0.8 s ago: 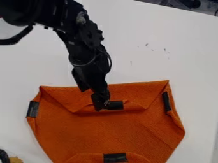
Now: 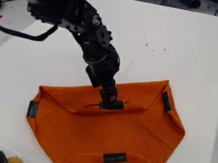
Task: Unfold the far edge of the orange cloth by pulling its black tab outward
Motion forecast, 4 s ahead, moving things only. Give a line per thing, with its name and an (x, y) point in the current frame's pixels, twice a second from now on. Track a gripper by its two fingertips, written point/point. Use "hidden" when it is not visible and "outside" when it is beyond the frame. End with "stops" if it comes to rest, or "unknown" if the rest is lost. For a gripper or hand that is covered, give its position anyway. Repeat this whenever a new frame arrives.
orange cloth with black tabs: (106, 124) (106, 124) (106, 124) (106, 124) (106, 123) (106, 117) (102, 111) (99, 108) (99, 108)
black robot gripper: (110, 104)/(96, 87) (110, 106)/(98, 94) (111, 109)/(101, 102) (111, 111)/(103, 109) (112, 103)/(103, 102) (111, 71)/(103, 69) (102, 58)/(95, 57) (92, 56)/(87, 55) (91, 59)/(85, 60)

